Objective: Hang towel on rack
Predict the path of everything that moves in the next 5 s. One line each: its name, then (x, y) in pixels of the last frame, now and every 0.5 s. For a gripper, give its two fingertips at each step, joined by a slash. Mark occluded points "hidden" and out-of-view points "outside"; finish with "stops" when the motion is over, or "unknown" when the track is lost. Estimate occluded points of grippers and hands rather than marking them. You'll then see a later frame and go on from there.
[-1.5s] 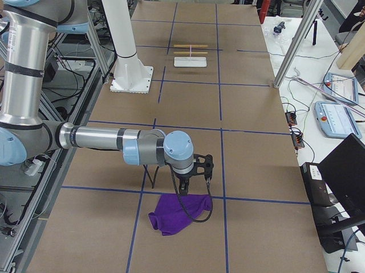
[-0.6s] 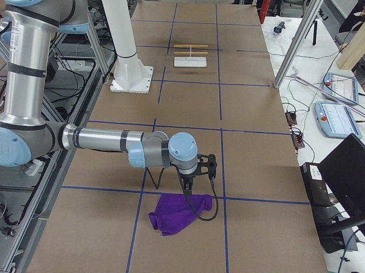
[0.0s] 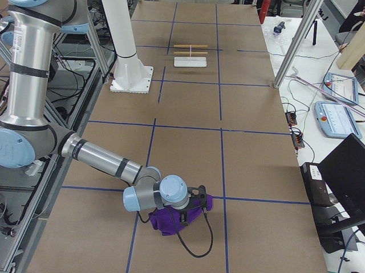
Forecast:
purple towel: (177, 213) (178, 213) (178, 213) (179, 212) (180, 211) (181, 209) (188, 201) (201, 178) (216, 141) (230, 103) (225, 79)
robot's left gripper: outside outside outside outside outside outside outside outside outside outside/(224, 2) (228, 17)/(229, 18)
robot's right gripper: (184, 198)/(186, 219) (178, 204)/(181, 224) (176, 205)/(179, 224) (175, 207)/(179, 226) (175, 208)/(178, 224) (178, 210)/(180, 218) (185, 204)/(185, 206) (209, 170)/(209, 172) (234, 129)/(235, 130) (237, 95)/(238, 96) (226, 71)/(227, 72)

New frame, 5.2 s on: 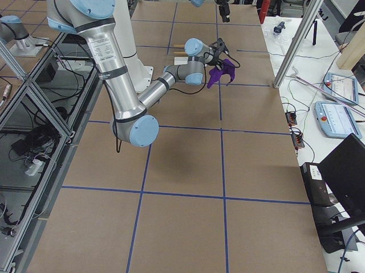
purple towel: (222, 72) (216, 61) (211, 51) (208, 46) (208, 46) (209, 51) (210, 55) (211, 54) (213, 50) (207, 50) (200, 50)
robot's left gripper: (225, 23)/(229, 23) (223, 32)/(231, 29) (219, 41)/(228, 38) (214, 46)/(222, 44) (212, 47)/(220, 45) (215, 48)/(216, 48) (216, 46)/(216, 46) (218, 43)/(218, 43) (217, 41)/(217, 41) (214, 34)/(214, 34) (209, 36)/(209, 36)
robot's right gripper: (222, 64)/(223, 65) (215, 47)/(216, 47) (208, 40)/(208, 41) (207, 38)/(208, 39) (207, 38)/(208, 39) (207, 38)/(207, 39) (201, 36)/(204, 40) (190, 39)/(197, 51) (189, 52)/(195, 65) (196, 76)/(202, 87) (200, 112)/(210, 124)

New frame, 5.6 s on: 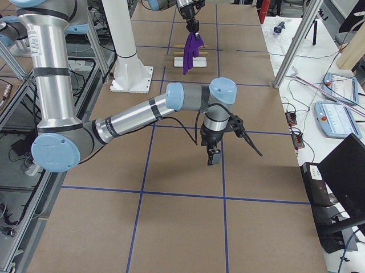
robot's left gripper: (198, 41)/(198, 41) (196, 38)/(196, 38) (199, 35)/(199, 35) (198, 33)/(198, 33) (196, 33)/(197, 34) (194, 31)/(199, 36) (200, 22)/(204, 30) (209, 11)/(209, 18) outside/(216, 3) outside outside
robot's right gripper: (204, 147)/(210, 164) (206, 165)/(212, 184) (205, 166)/(210, 185) (206, 163)/(210, 183) (206, 161)/(210, 181) (206, 162)/(210, 181) (206, 162)/(210, 182) (203, 164)/(207, 184) (203, 165)/(206, 185) (202, 167)/(205, 187) (198, 170)/(202, 190)

